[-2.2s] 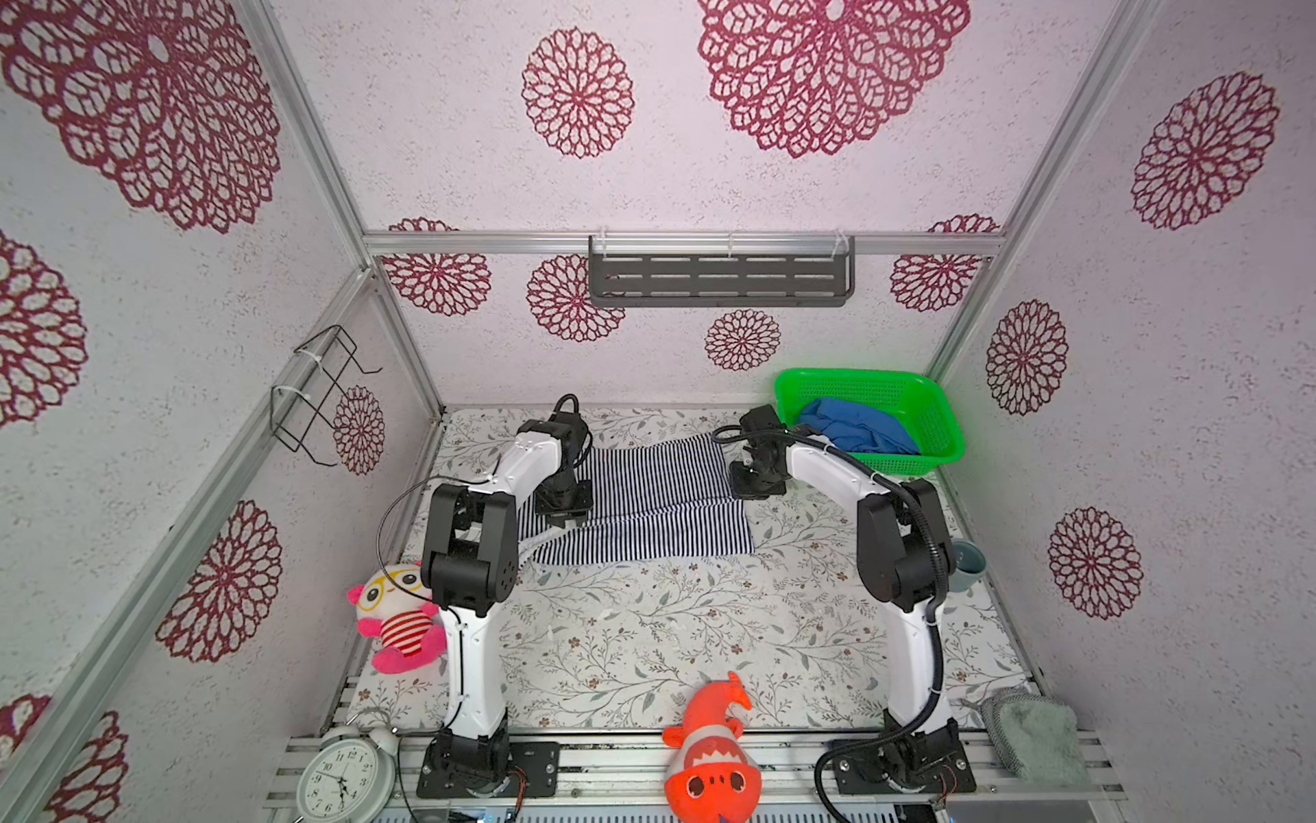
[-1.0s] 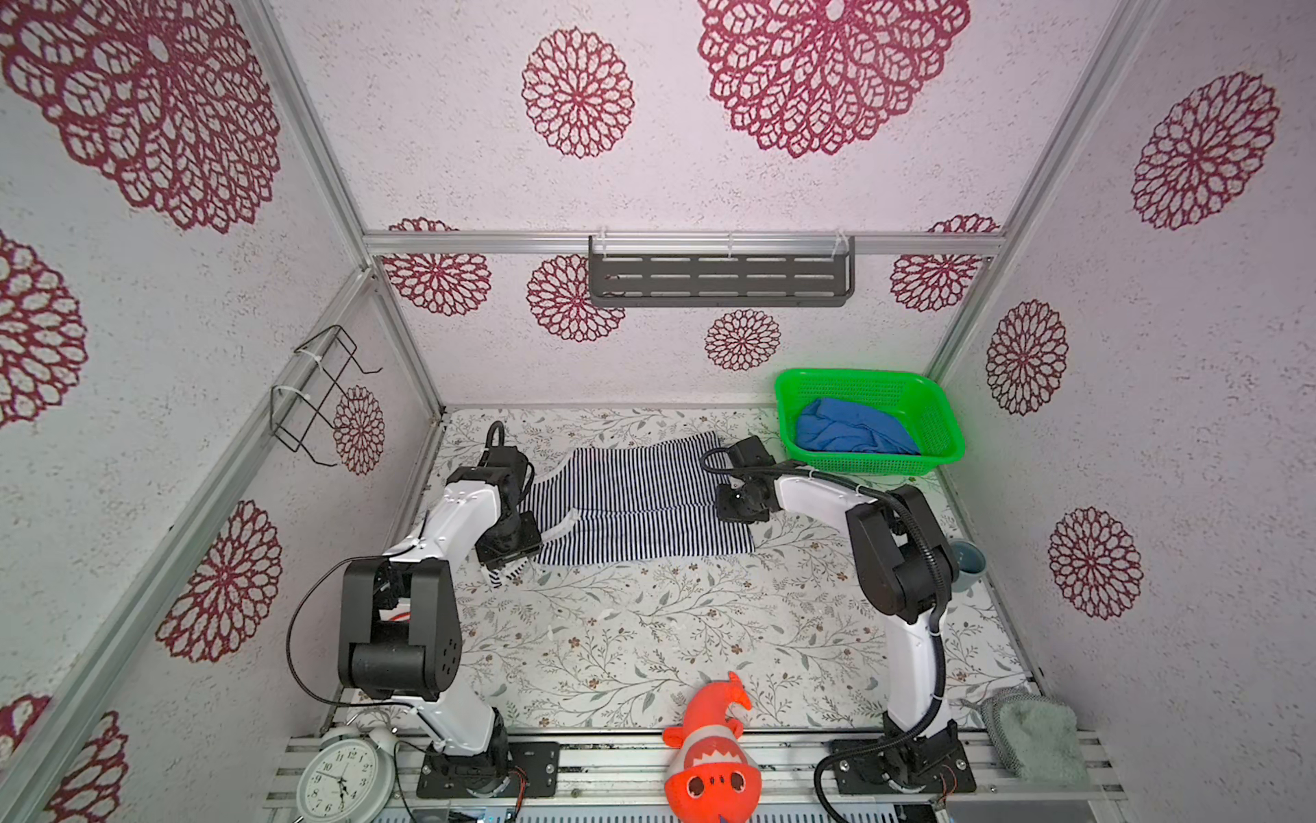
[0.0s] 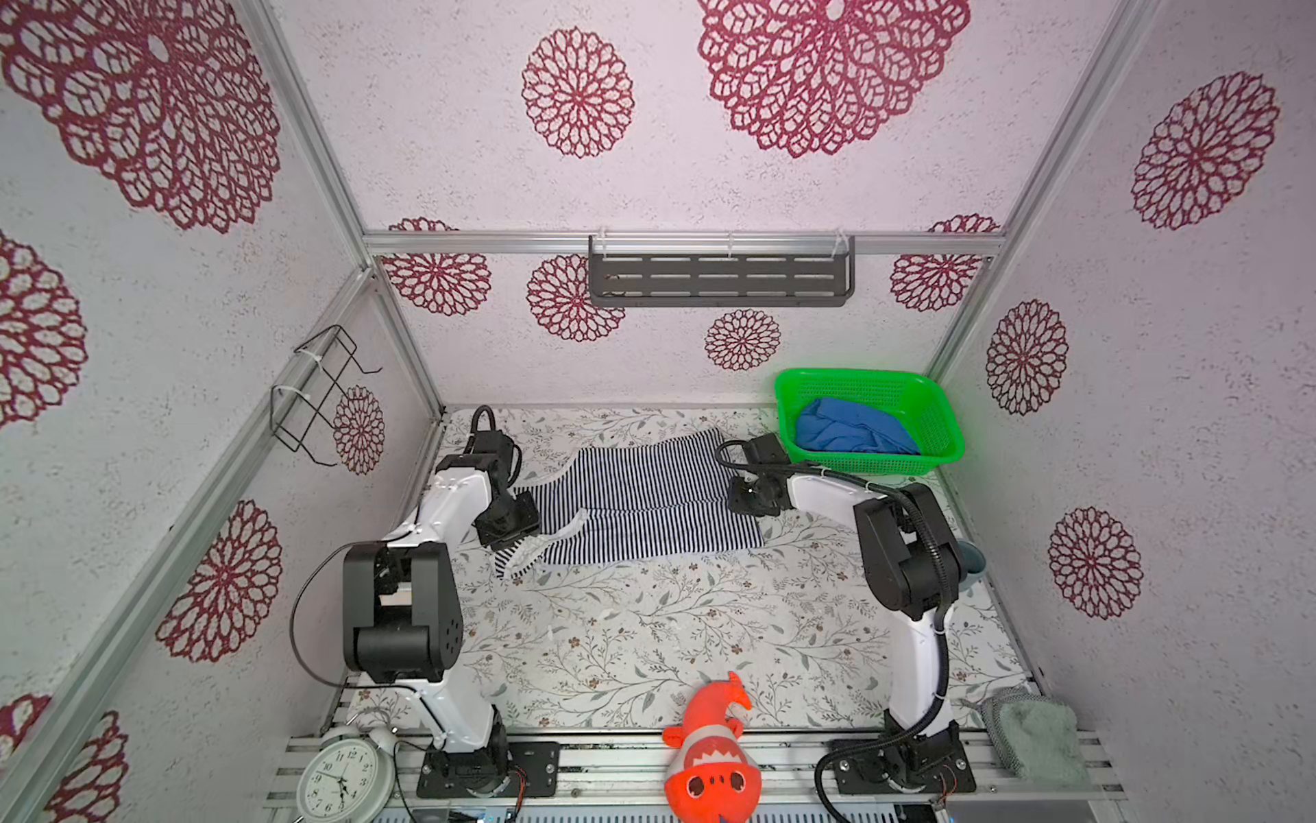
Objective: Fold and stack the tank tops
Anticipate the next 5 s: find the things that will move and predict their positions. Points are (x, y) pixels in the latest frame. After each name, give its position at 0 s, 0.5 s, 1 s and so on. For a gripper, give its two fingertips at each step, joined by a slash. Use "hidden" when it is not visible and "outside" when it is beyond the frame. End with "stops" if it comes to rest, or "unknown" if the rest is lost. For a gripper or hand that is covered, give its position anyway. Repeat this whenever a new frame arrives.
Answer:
robot's left gripper: (514, 544)/(535, 534) (499, 586)/(520, 577) (508, 577)/(516, 574) (499, 560)/(501, 560) (481, 518)/(483, 517) (485, 552)/(486, 551) (460, 577)/(489, 560) (512, 519)/(538, 507) (583, 532)/(605, 524) (589, 579)/(610, 571) (573, 482)/(597, 479)
robot's right gripper: (735, 503)/(742, 504) (736, 503)/(742, 504) (736, 503)/(742, 504) (736, 503)/(742, 504) (737, 502)/(742, 503) (738, 499)/(744, 500) (743, 497)/(757, 498) (738, 504)/(751, 505) (744, 518)/(756, 520) (756, 554)/(770, 556) (757, 499)/(774, 499)

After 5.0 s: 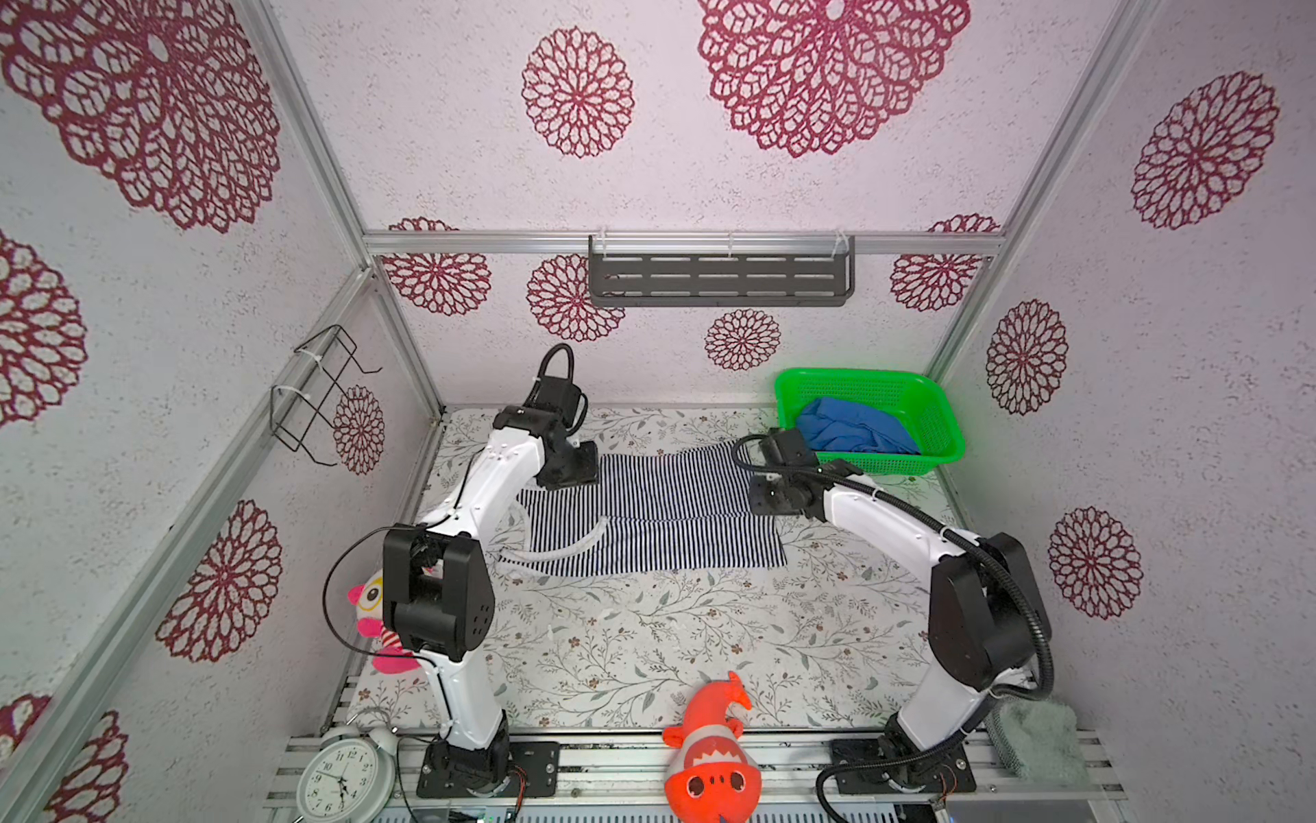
robot's left gripper: (573, 482)/(597, 479) (579, 451)/(602, 449) (591, 455)/(608, 452) (603, 457)/(606, 457) (603, 454)/(605, 454) (601, 457)/(603, 457) (601, 504)/(603, 504) (568, 514)/(596, 510) (605, 509)/(623, 505) (603, 557)/(616, 553) (619, 501)/(631, 498)
robot's right gripper: (757, 499)/(774, 499) (753, 452)/(768, 452) (745, 434)/(759, 435) (742, 441)/(748, 442) (746, 439)/(746, 439) (762, 433)/(763, 433) (771, 494)/(771, 493) (778, 523)/(788, 522) (751, 498)/(759, 498) (759, 522)/(767, 523) (753, 509)/(764, 510)

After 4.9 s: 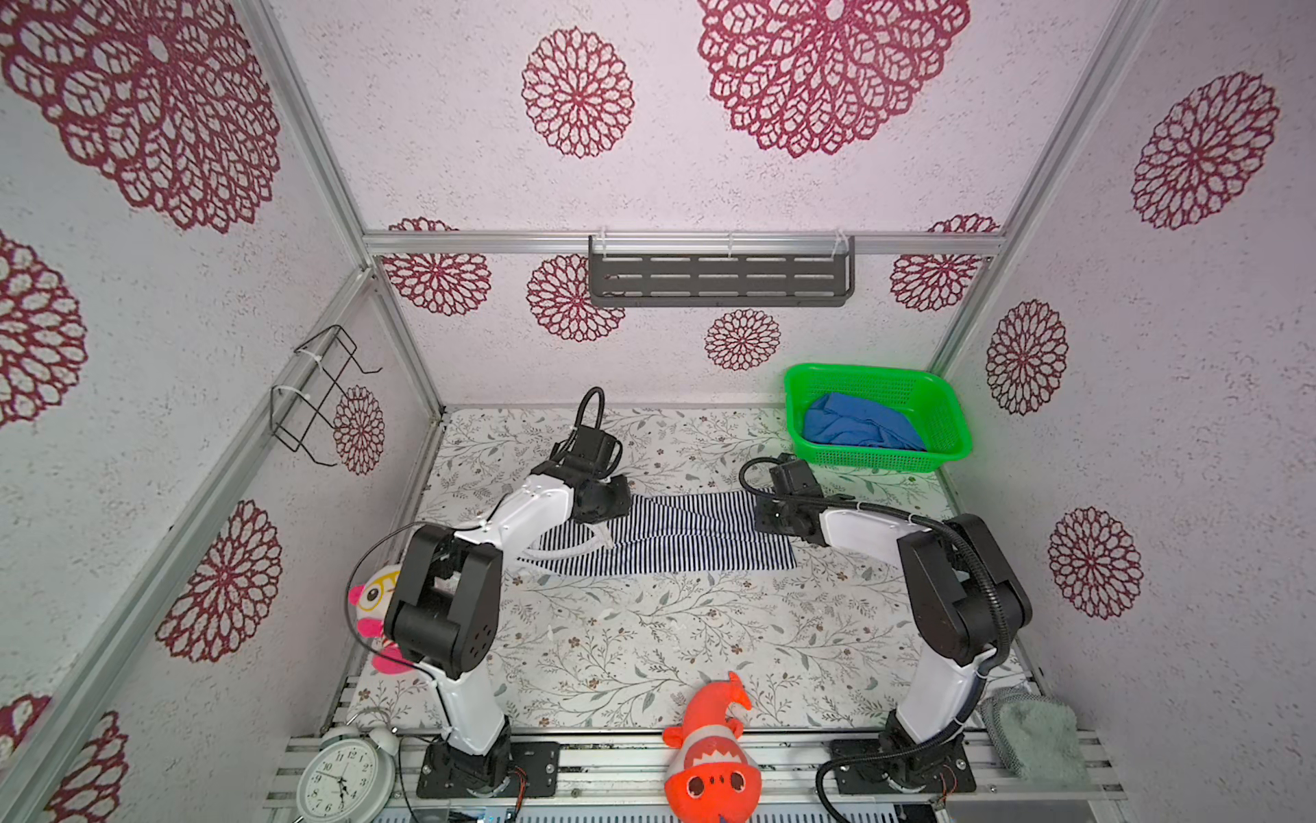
robot's left gripper: (612, 509)/(626, 505) (617, 514)/(628, 510) (634, 470)/(649, 467) (574, 494)/(594, 489) (596, 488)/(611, 482) (651, 451)/(670, 446) (600, 464)/(617, 459) (625, 446)/(640, 439) (612, 466)/(647, 458) (612, 591)/(639, 578) (631, 628)/(650, 615)
robot's right gripper: (760, 515)/(771, 516) (748, 515)/(754, 515) (725, 565)/(743, 566) (727, 531)/(744, 529) (736, 548)/(752, 546) (720, 561)/(742, 560) (734, 537)/(751, 537) (717, 569)/(740, 569) (738, 569)/(764, 573) (739, 600)/(760, 604) (736, 599)/(753, 603)

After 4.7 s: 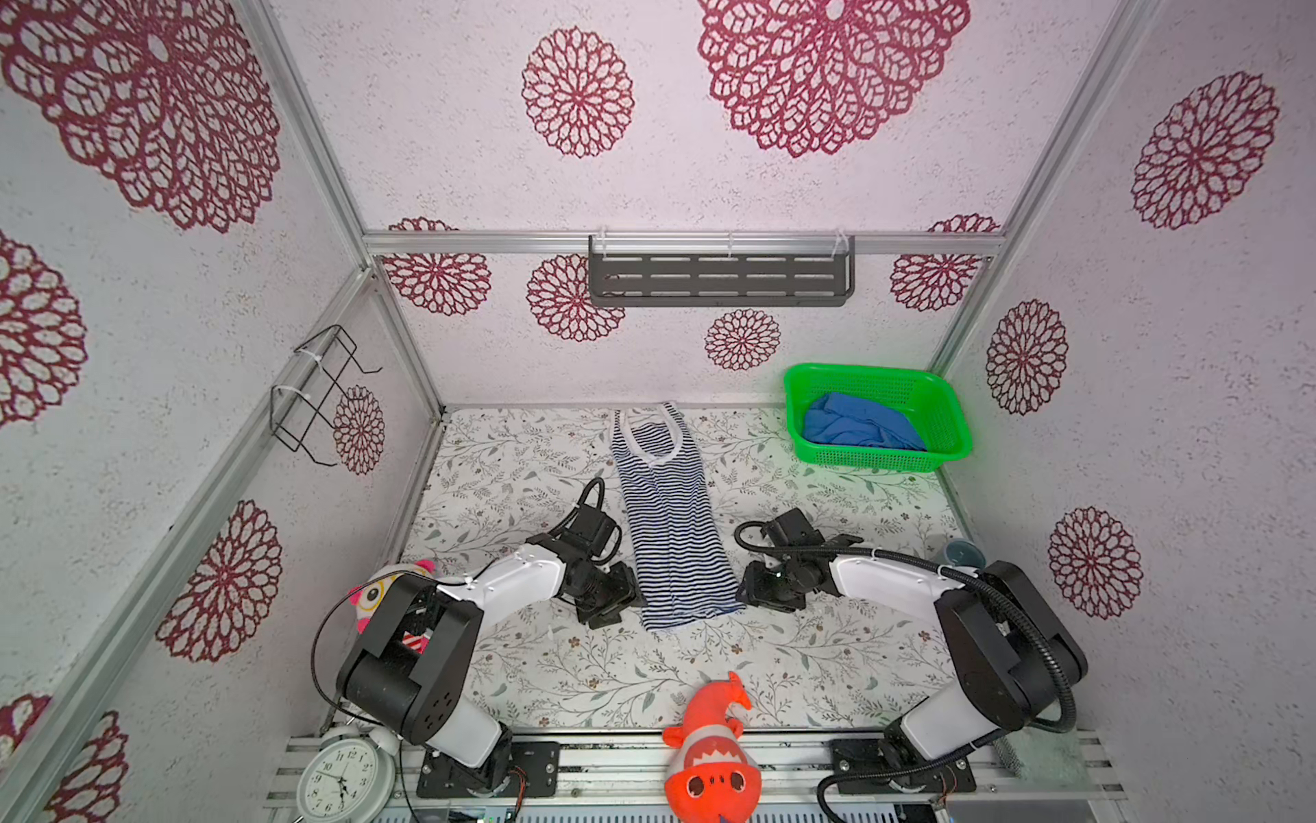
striped tank top: (674, 525) (674, 525) (674, 527) (674, 525) (670, 505) (670, 492) (670, 484) (670, 481) (674, 484) (672, 529) (672, 529)
robot's left gripper: (622, 619)/(646, 604) (636, 635)/(653, 624) (647, 626)/(648, 626) (632, 617)/(633, 617) (628, 560)/(629, 560) (623, 509)/(624, 508) (621, 478)/(631, 475) (608, 480)/(625, 473) (647, 513)/(663, 508) (620, 582)/(638, 577) (611, 605)/(630, 595)
robot's right gripper: (737, 598)/(757, 603) (733, 600)/(750, 604) (735, 609)/(739, 610) (737, 610)/(738, 610) (726, 547)/(727, 547) (715, 498)/(716, 498) (713, 479)/(720, 476) (725, 482)/(748, 479) (710, 512)/(721, 511) (717, 582)/(728, 581) (729, 575)/(747, 576)

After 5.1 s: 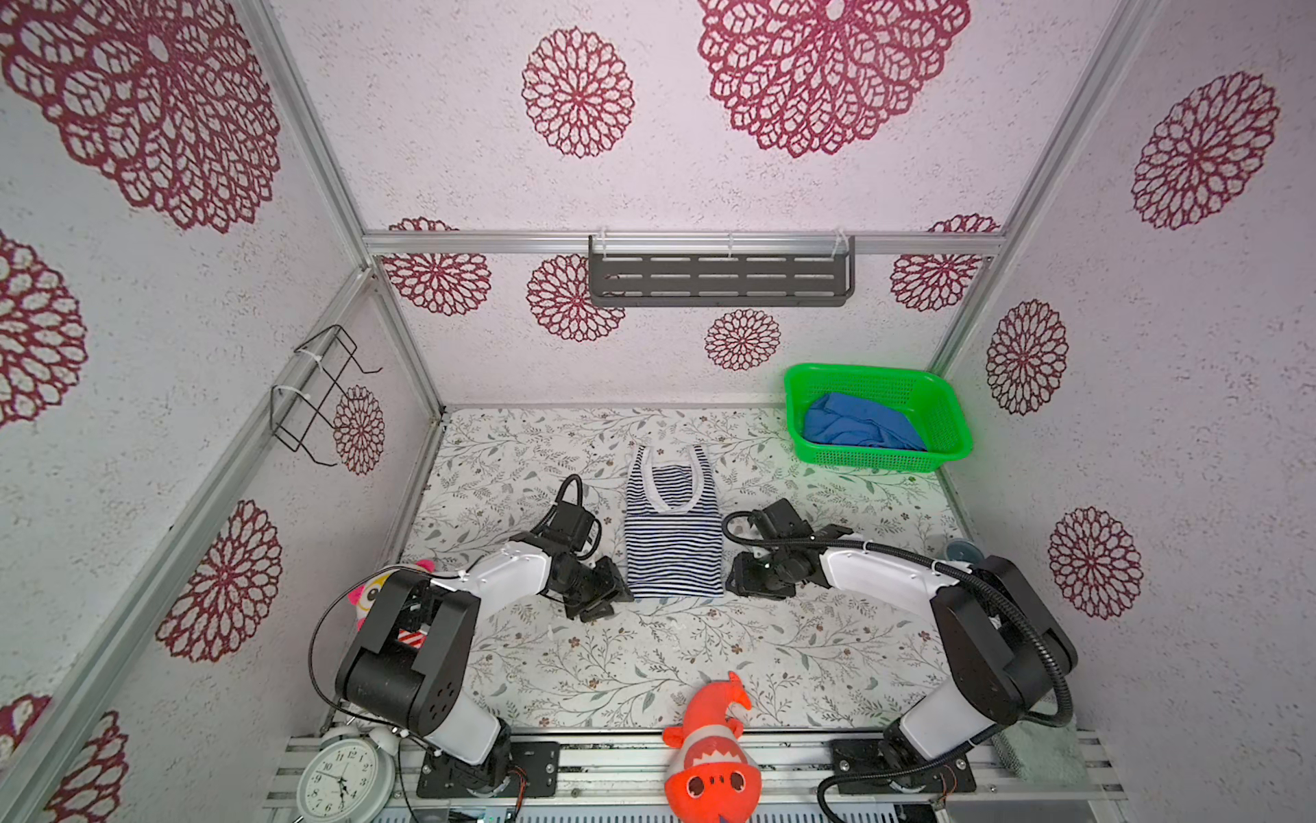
striped tank top: (672, 529) (672, 529) (672, 530) (671, 531) (667, 531) (668, 519) (664, 518) (656, 502) stops
robot's left gripper: (615, 612)/(634, 599) (628, 606)/(646, 588) (631, 603)/(642, 593) (638, 601)/(639, 600) (629, 595)/(630, 595) (625, 545)/(626, 544) (622, 503)/(623, 502) (613, 476)/(618, 474) (585, 457)/(608, 448) (633, 479)/(649, 473) (619, 476)/(636, 470)
robot's right gripper: (727, 586)/(748, 589) (716, 592)/(735, 599) (716, 593)/(730, 599) (722, 598)/(723, 598) (725, 585)/(726, 585) (727, 538)/(728, 538) (719, 499)/(720, 499) (703, 468)/(704, 468) (720, 450)/(742, 450) (688, 496)/(696, 497) (709, 492)/(721, 493)

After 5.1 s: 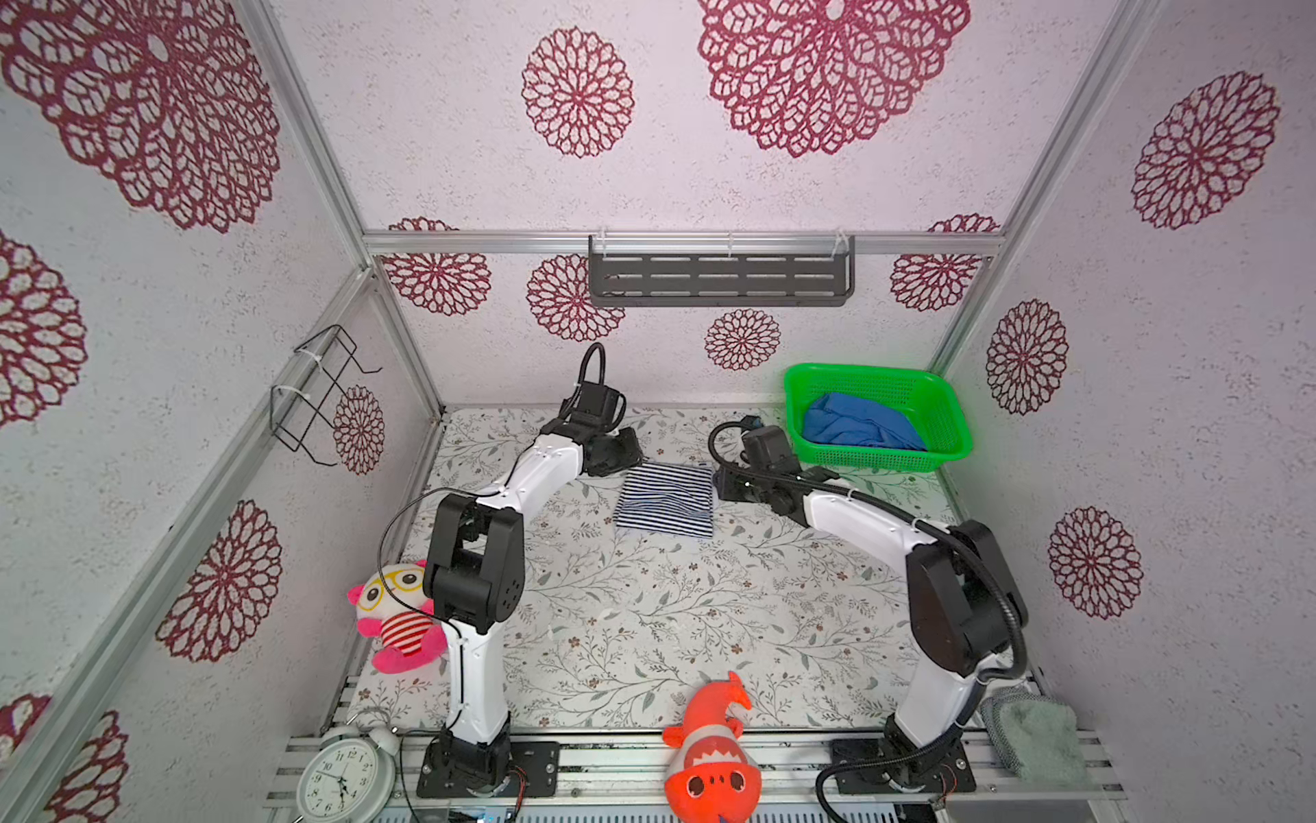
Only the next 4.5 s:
striped tank top: (664, 498) (659, 502) (610, 499) (545, 491) (543, 490) (540, 486) (527, 478) (511, 473) stops
robot's left gripper: (624, 462)/(643, 456) (651, 503)/(673, 503) (592, 508)/(613, 512) (493, 472)/(513, 473) (524, 466)/(547, 468) (548, 484)/(566, 484) (528, 466)/(543, 461) (508, 467)/(527, 458) (503, 465)/(544, 451) (564, 510)/(606, 501)
robot's right gripper: (715, 479)/(732, 481) (744, 493)/(779, 497) (760, 492)/(798, 494) (781, 491)/(820, 492) (791, 491)/(830, 493) (789, 491)/(828, 495) (794, 487)/(833, 491) (800, 487)/(842, 491) (871, 414)/(913, 429) (860, 427)/(891, 442)

